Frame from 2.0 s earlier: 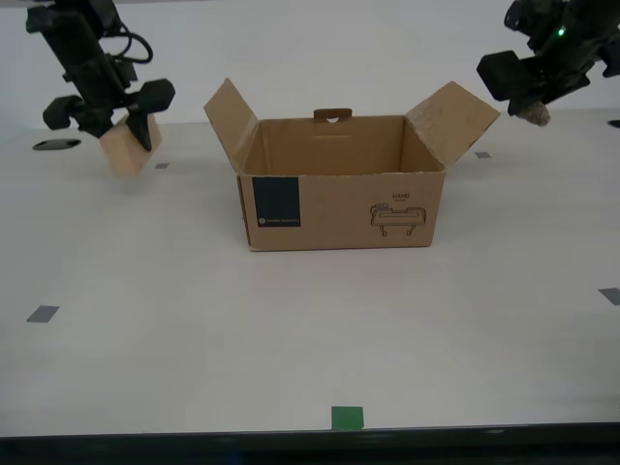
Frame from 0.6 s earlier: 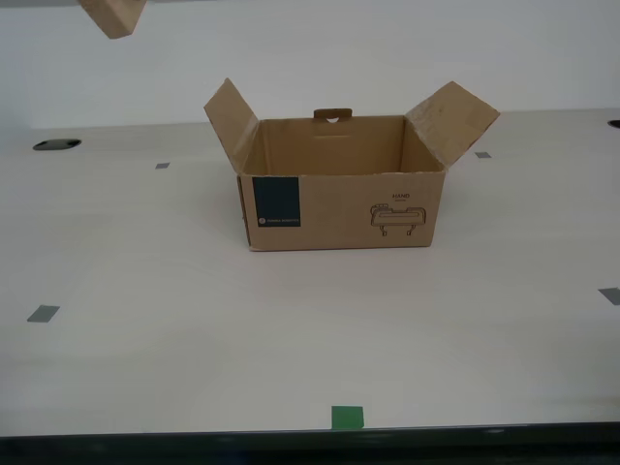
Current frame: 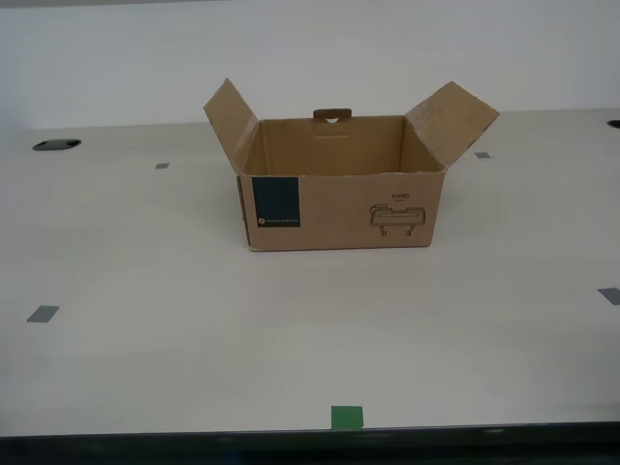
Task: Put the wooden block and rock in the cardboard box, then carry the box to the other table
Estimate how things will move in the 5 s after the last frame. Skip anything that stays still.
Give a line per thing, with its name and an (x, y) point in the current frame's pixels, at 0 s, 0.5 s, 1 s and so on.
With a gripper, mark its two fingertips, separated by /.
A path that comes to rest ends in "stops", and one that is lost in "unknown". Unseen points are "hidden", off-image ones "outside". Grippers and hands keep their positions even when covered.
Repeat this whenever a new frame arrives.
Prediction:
wooden block: hidden hidden (279, 18) (282, 52) (287, 77) (289, 75) (290, 73) (318, 138) (335, 176) stops
grey-brown rock: hidden hidden (429, 0) (400, 73) (391, 102) (390, 103) (390, 103) hidden hidden hidden hidden
left gripper: outside outside (258, 15)/(305, 20) (256, 60)/(303, 67) (262, 85)/(309, 91) (265, 85)/(312, 88) (266, 84)/(313, 86) (278, 86)/(318, 83) outside outside outside
right gripper: outside outside outside (374, 77)/(407, 76) (367, 104)/(399, 103) (366, 105)/(398, 104) (365, 105)/(397, 104) (358, 96)/(393, 99) outside outside outside

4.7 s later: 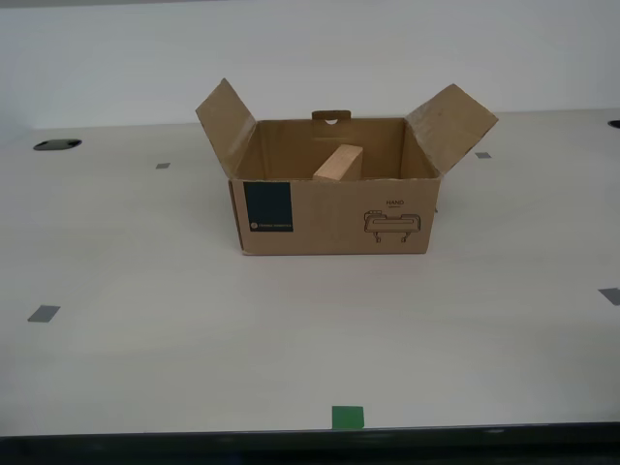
left gripper: outside outside outside outside (184, 38)/(228, 21) (179, 57)/(223, 39) (193, 87)/(238, 67) (208, 117)/(253, 95) (223, 147)/(268, 123) (229, 141)/(275, 119) (228, 146)/(274, 124)
right gripper: outside outside outside outside outside outside outside outside (459, 77)/(509, 96) (436, 103)/(485, 124) (423, 118)/(472, 136)

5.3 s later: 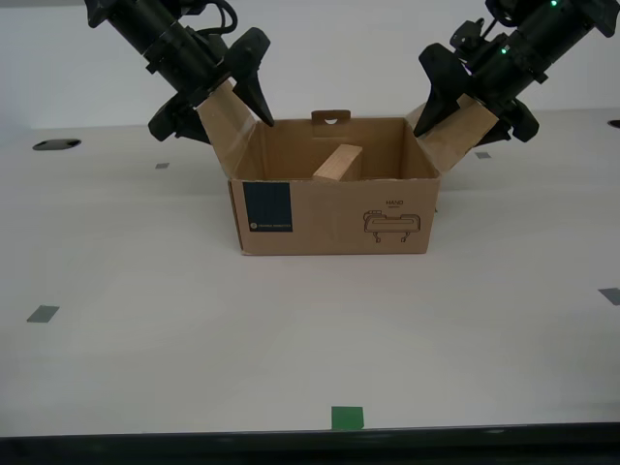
wooden block: (338, 176) (338, 176) (339, 175) (341, 173) (345, 158) (347, 139) (347, 142) (349, 142) (352, 140) stops
open cardboard box: (337, 179) (337, 179) (338, 179) (340, 177) (346, 161) (347, 142) (348, 145) (353, 146) (358, 144) stops
left gripper: (227, 148)/(273, 126) (233, 146)/(269, 130) (243, 142)/(257, 138) (247, 142)/(253, 139) (249, 127)/(255, 124) (247, 108)/(253, 105) (247, 111)/(252, 108) (251, 111)/(257, 108) (256, 110)/(262, 107) (260, 110)/(266, 107) (261, 108)/(267, 105)
right gripper: (415, 137)/(463, 150) (418, 136)/(454, 146) (419, 136)/(431, 141) (422, 135)/(427, 138) (427, 117)/(433, 120) (431, 96)/(437, 99) (431, 99)/(437, 102) (433, 99)/(439, 102) stops

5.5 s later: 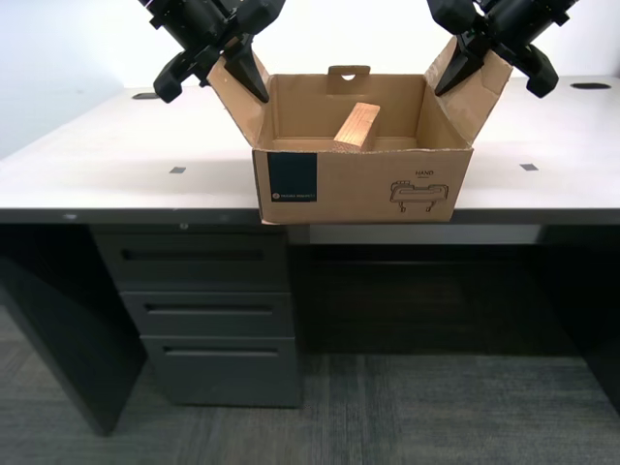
right gripper: (436, 96)/(442, 99) (437, 97)/(443, 100) (438, 98)/(444, 101) (439, 101)/(445, 104) (441, 105)/(447, 108) (441, 107)/(447, 110) (441, 108)/(447, 110) (440, 108)/(446, 110) (439, 108)/(445, 110) (440, 109)/(446, 112) (442, 114)/(448, 117)

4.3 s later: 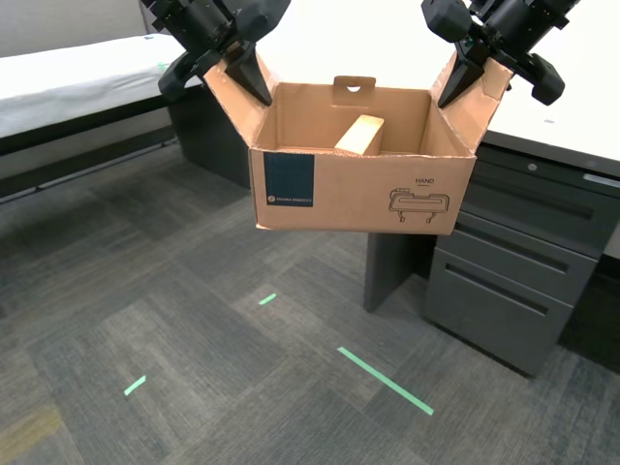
wooden block: (358, 144) (360, 147) (361, 149) (363, 150) (363, 150) (364, 150) (366, 151) (367, 152) (367, 154) (367, 162) (367, 169)
open cardboard box: (358, 150) (359, 151) (359, 152) (360, 153) (361, 153) (363, 154) (366, 155) (366, 156) (366, 158) (368, 167) (369, 175)
left gripper: (264, 108)/(270, 106) (266, 109)/(272, 106) (267, 110)/(273, 107) (268, 110)/(274, 108) (269, 110)/(274, 108) (270, 111)/(276, 108) (271, 112)/(277, 109) (271, 114)/(277, 111) (271, 116)/(277, 113) (269, 129)/(275, 126) (267, 141)/(273, 138)
right gripper: (439, 108)/(445, 110) (441, 112)/(447, 115) (444, 117)/(450, 120) (446, 120)/(452, 123) (447, 120)/(452, 123) (447, 120)/(453, 123) (449, 121)/(454, 124) (450, 123)/(455, 126) (450, 124)/(456, 127) (450, 128)/(456, 131) (451, 131)/(457, 134)

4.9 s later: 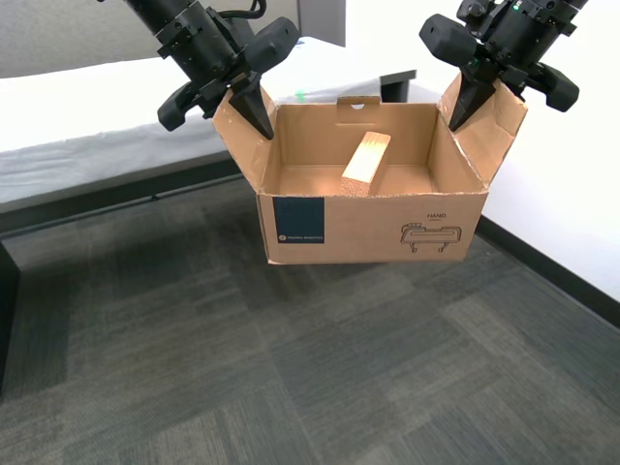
wooden block: (366, 170) (369, 166) (371, 164) (370, 172) (370, 177) (368, 171) (367, 164) (365, 161) (362, 159) (362, 159) (347, 173)
open cardboard box: (369, 175) (371, 170) (373, 168) (375, 175) (375, 177) (372, 160) (368, 144) (366, 137) (364, 135) (364, 136) (349, 149)
left gripper: (266, 142)/(272, 139) (271, 136)/(277, 133) (275, 134)/(281, 131) (273, 148)/(279, 145) (272, 154)/(277, 152) (269, 134)/(275, 131) (266, 113)/(272, 110) (265, 105)/(270, 102) (263, 103)/(269, 100) (263, 104)/(269, 101) (243, 123)/(249, 120)
right gripper: (450, 131)/(456, 134) (453, 131)/(459, 134) (455, 131)/(461, 134) (454, 132)/(460, 135) (454, 130)/(459, 133) (455, 119)/(461, 122) (456, 108)/(462, 111) (455, 103)/(461, 106) (453, 101)/(459, 104) (452, 102)/(458, 104) (436, 108)/(442, 111)

